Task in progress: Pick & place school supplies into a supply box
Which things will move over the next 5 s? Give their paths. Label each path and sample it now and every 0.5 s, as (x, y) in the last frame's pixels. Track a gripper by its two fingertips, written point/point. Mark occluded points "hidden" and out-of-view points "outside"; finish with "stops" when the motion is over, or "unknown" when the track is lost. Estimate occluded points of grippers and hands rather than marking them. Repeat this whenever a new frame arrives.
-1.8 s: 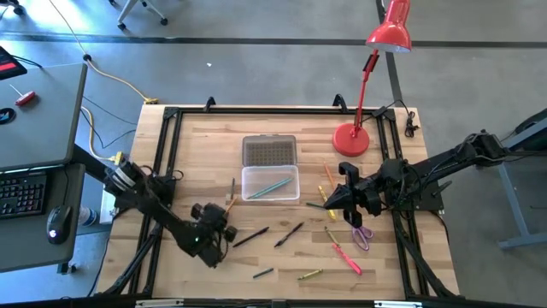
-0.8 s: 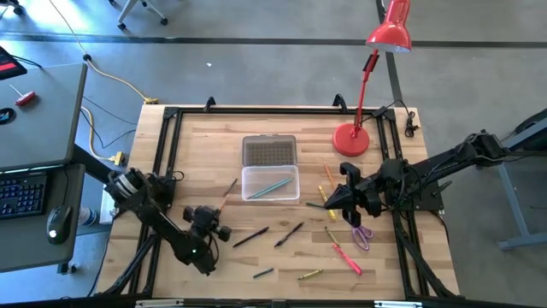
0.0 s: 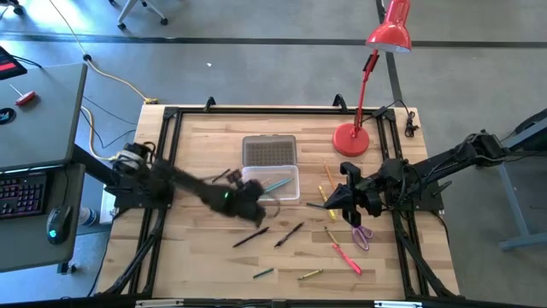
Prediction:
robot's left gripper: (257, 186)/(258, 188) (272, 172)/(274, 177) (236, 158)/(239, 162) (211, 169)/(215, 173) (214, 168)/(217, 173) (213, 158)/(216, 161) (213, 165)/(216, 168) (214, 166)/(217, 169) (212, 167)/(215, 170) (215, 167)/(218, 169) (221, 165)/(222, 166)

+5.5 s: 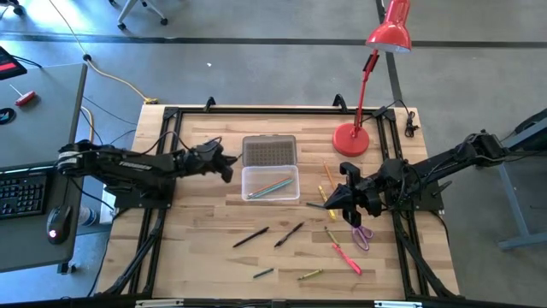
dark gray crayon: (234, 161) (253, 174) (266, 183) stops
robot's left gripper: (237, 159)/(238, 160) (258, 173)/(258, 174) (267, 180)/(268, 182) (272, 176)/(274, 181) (273, 163)/(274, 168) (251, 132)/(253, 138) (248, 131)/(250, 136) (246, 127)/(249, 132) (246, 127)/(249, 132) (230, 131)/(233, 136) (222, 130)/(226, 135)
robot's right gripper: (326, 207)/(326, 207) (326, 207)/(326, 207) (326, 207)/(326, 207) (325, 208)/(325, 208) (315, 186)/(315, 185) (312, 187)/(313, 182) (329, 177)/(333, 174) (326, 175)/(330, 172) (326, 174)/(328, 173) (322, 174)/(322, 174) (290, 185)/(290, 185)

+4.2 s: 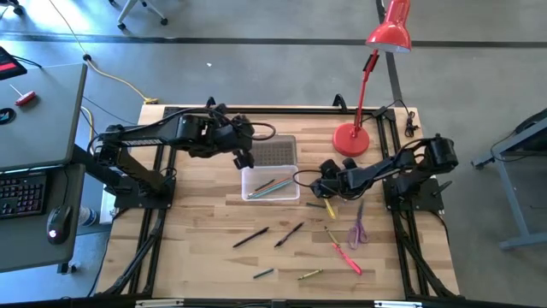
yellow-orange pencil: (333, 184) hidden hidden hidden (272, 183) stops
robot's left gripper: (245, 128)/(247, 133) (221, 132)/(224, 137) (224, 129)/(228, 133) (216, 128)/(220, 132) (218, 135)/(221, 140) (219, 136)/(222, 141) (219, 136)/(222, 141) (218, 136)/(222, 141) (217, 149)/(220, 154) (227, 166)/(229, 171) (228, 165)/(231, 170)
robot's right gripper: (327, 173)/(327, 173) (314, 174)/(314, 174) (275, 181)/(275, 181) (256, 175)/(256, 175) (259, 180)/(261, 175) (295, 203)/(296, 197) (319, 211)/(319, 205) (317, 209)/(317, 206) (300, 205)/(300, 205) (273, 185)/(273, 185) (283, 189)/(283, 186)

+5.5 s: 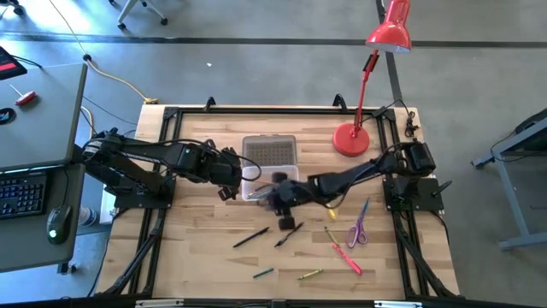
yellow marker: (327, 203) (327, 203) (327, 203) (327, 203) (327, 203) hidden (292, 190) (285, 192) (278, 194) stops
robot's right gripper: (265, 210)/(264, 204) (306, 216)/(305, 210) (321, 201)/(324, 196) (322, 199)/(325, 195) (322, 200)/(326, 196) (319, 196)/(320, 195) (276, 178)/(276, 178) (270, 183)/(271, 179) (281, 232)/(278, 226) (292, 236)/(290, 231) (291, 231)/(290, 230)

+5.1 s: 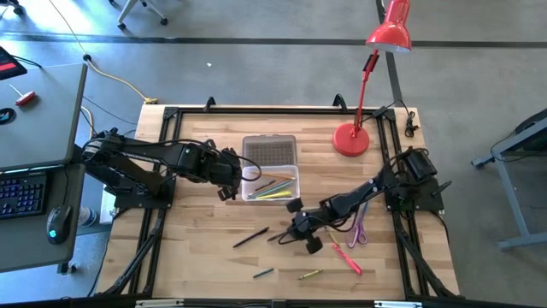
black ballpoint pen: (285, 234) (278, 208) (271, 183) stops
black felt-tip pen: (250, 237) (250, 237) (250, 237) (250, 237) (250, 237) (250, 237) (250, 237) (249, 229) (266, 202) (278, 184) (277, 185)
robot's right gripper: (288, 232)/(288, 231) (267, 203)/(267, 202) (278, 182)/(278, 181) (274, 185)/(274, 180) (261, 226)/(259, 220) (261, 236)/(258, 230) (264, 236)/(262, 231) (259, 232)/(258, 230) (277, 189)/(277, 188) (284, 189)/(285, 186) (274, 228)/(272, 221)

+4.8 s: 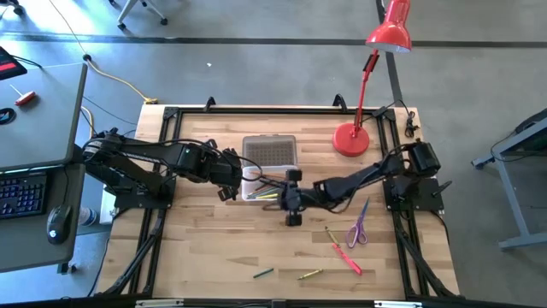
yellow crayon: (332, 236) (332, 236) (332, 236) hidden hidden hidden hidden hidden hidden (279, 175) (279, 175)
robot's left gripper: (229, 165)/(231, 170) (232, 177)/(234, 182) (235, 183)/(237, 188) stops
robot's right gripper: (277, 200)/(277, 195) (280, 244)/(278, 238) (311, 241)/(311, 236) (333, 236)/(336, 232) (331, 237)/(333, 233) (327, 229)/(327, 228) (281, 193)/(281, 193) (280, 184)/(280, 183) (278, 190)/(279, 186) (326, 227)/(328, 222) (367, 241)/(370, 236)

